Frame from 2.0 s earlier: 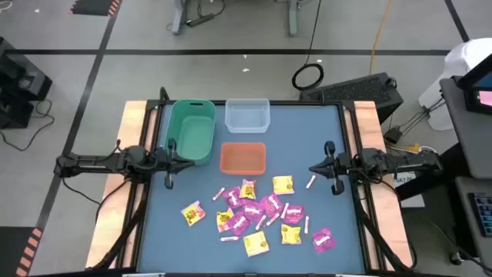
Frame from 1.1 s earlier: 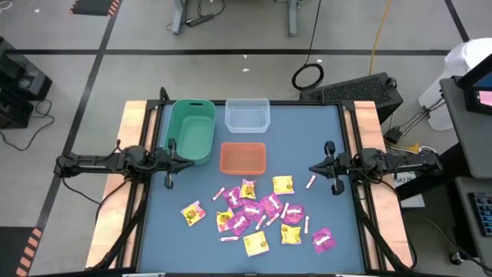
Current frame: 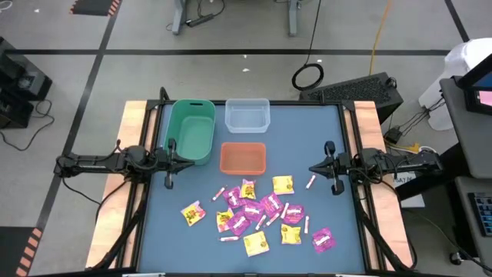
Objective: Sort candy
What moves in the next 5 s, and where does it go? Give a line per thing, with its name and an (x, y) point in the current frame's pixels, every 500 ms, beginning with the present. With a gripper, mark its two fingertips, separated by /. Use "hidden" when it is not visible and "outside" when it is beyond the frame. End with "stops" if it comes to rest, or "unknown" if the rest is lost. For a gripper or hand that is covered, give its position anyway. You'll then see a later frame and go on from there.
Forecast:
robot's left gripper: (195, 163)/(195, 165) (195, 163)/(195, 165) (195, 163)/(195, 165) (195, 163)/(195, 164) (195, 163)/(195, 164) (195, 162)/(195, 164) (195, 162)/(195, 163) (195, 162)/(195, 164) (192, 154)/(192, 156) (182, 140)/(182, 142) (194, 143)/(194, 144)
robot's right gripper: (309, 169)/(309, 169) (309, 169)/(309, 169) (309, 169)/(309, 169) (309, 169)/(309, 169) (311, 167)/(311, 167) (320, 160)/(320, 160) (324, 149)/(324, 149) (313, 148)/(313, 148) (307, 151)/(307, 151) (303, 156)/(303, 156) (304, 160)/(304, 160)

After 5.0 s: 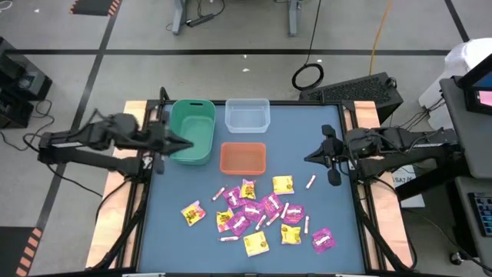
robot's left gripper: (196, 144)/(196, 146) (213, 162)/(213, 164) (223, 172)/(223, 174) (227, 177)/(227, 179) (228, 176)/(228, 177) (233, 178)/(233, 179) stops
robot's right gripper: (304, 160)/(304, 160) (315, 166)/(315, 166) (313, 172)/(313, 169) (312, 179)/(311, 172) (315, 184)/(313, 175) (315, 186)/(313, 178) (315, 186)/(312, 177) (313, 186)/(311, 180) (308, 188)/(306, 181) (308, 188)/(306, 185) (304, 187)/(304, 185)

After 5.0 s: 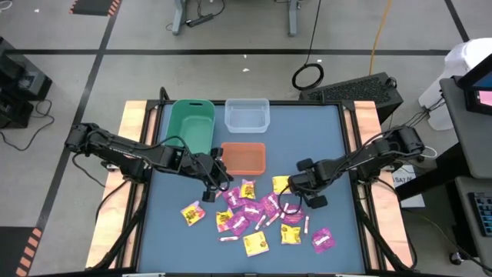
pink and white candy roll: hidden hidden (291, 182) (294, 165) (288, 168) stops
robot's right gripper: (306, 187)/(305, 185) (293, 188)/(293, 186) (287, 181)/(287, 178) (292, 168)/(292, 166) (285, 171)/(285, 169) stops

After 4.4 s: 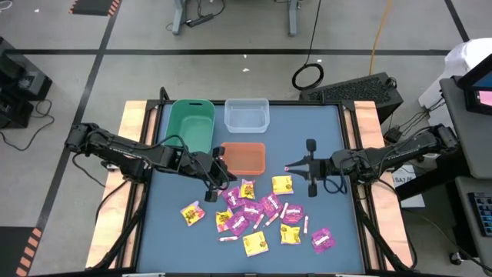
pink and white candy roll: (287, 168) (287, 167) (287, 165) (287, 160) (282, 143) (278, 125) (271, 109) (255, 99) hidden hidden hidden
robot's left gripper: (237, 178)/(237, 180) (237, 178)/(237, 180) (237, 178)/(236, 180) (237, 178)/(236, 180) (236, 174)/(236, 175) (237, 163)/(237, 164) (236, 150)/(236, 152) (233, 152)/(233, 154) (230, 156)/(230, 157) stops
robot's right gripper: (285, 169)/(285, 167) (285, 169)/(285, 166) (285, 169)/(285, 166) (283, 165)/(284, 163) (273, 156)/(273, 154) (272, 134)/(273, 132) (270, 107)/(271, 105) (252, 97)/(253, 96) (247, 105)/(248, 104) (250, 110)/(251, 109) (248, 116)/(250, 113)

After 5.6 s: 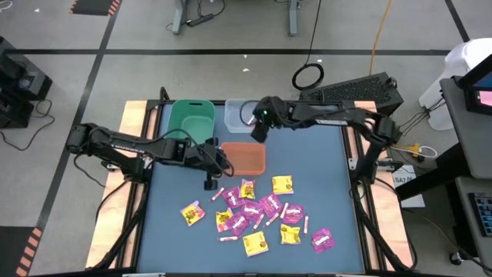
pink and white candy roll: (218, 193) hidden (218, 193) (218, 193) (218, 193) (220, 192) (220, 195) (222, 192) (234, 183) stops
robot's left gripper: (229, 167)/(229, 168) (224, 191)/(224, 193) (219, 198)/(219, 207) (216, 190)/(218, 199) (215, 188)/(218, 197) (216, 190)/(218, 197) (216, 194)/(217, 196) (219, 192)/(220, 195) (233, 183)/(233, 186) stops
robot's right gripper: (255, 123)/(259, 117) (263, 168)/(265, 160) (267, 200)/(268, 192) (268, 208)/(269, 199) stops

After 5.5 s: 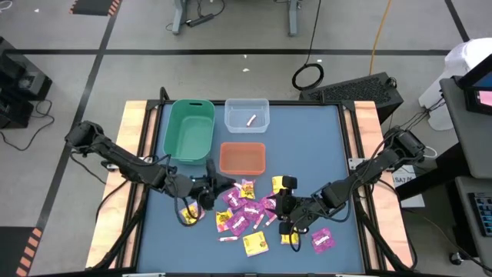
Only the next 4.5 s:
pink and white candy roll: (236, 185) (236, 184) (235, 183) (236, 180) (234, 175) (237, 141) (239, 126) (241, 111) (244, 112) hidden
robot's left gripper: (236, 182)/(235, 185) (236, 182)/(235, 184) (236, 181)/(236, 184) (235, 181)/(236, 184) (234, 173)/(235, 177) (236, 139)/(237, 141) (232, 108)/(234, 110) (240, 112)/(241, 114) (242, 114)/(244, 116) (241, 113)/(244, 118)
robot's right gripper: (266, 208)/(267, 199) (266, 208)/(267, 199) (266, 208)/(267, 199) (266, 208)/(267, 199) (266, 208)/(267, 199) (266, 208)/(267, 199) (266, 203)/(267, 194) (264, 195)/(265, 186) stops

